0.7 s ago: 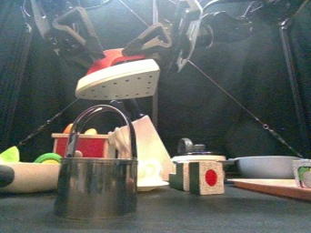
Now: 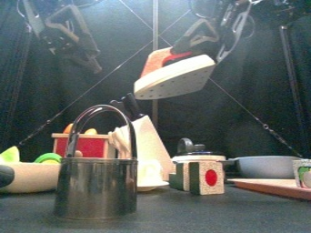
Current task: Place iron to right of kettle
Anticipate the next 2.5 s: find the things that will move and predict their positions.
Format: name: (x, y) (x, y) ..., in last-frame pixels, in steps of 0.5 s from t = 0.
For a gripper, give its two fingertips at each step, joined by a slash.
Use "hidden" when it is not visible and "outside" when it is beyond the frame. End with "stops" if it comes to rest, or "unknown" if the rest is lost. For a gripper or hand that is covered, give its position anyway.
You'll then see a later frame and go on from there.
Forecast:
red and white toy iron: (172, 74) (208, 105) (217, 127) (226, 149) (230, 162) (230, 166)
left gripper: (99, 53)/(100, 72) (69, 98)/(65, 101) (68, 112)/(64, 116) (67, 126)/(64, 131) (64, 132)/(61, 137) (62, 131)/(58, 137)
right gripper: (171, 52)/(174, 57) (204, 85)/(208, 88) (213, 111)/(215, 112) (223, 138)/(221, 136) (225, 152)/(222, 149) (224, 155)/(218, 152)

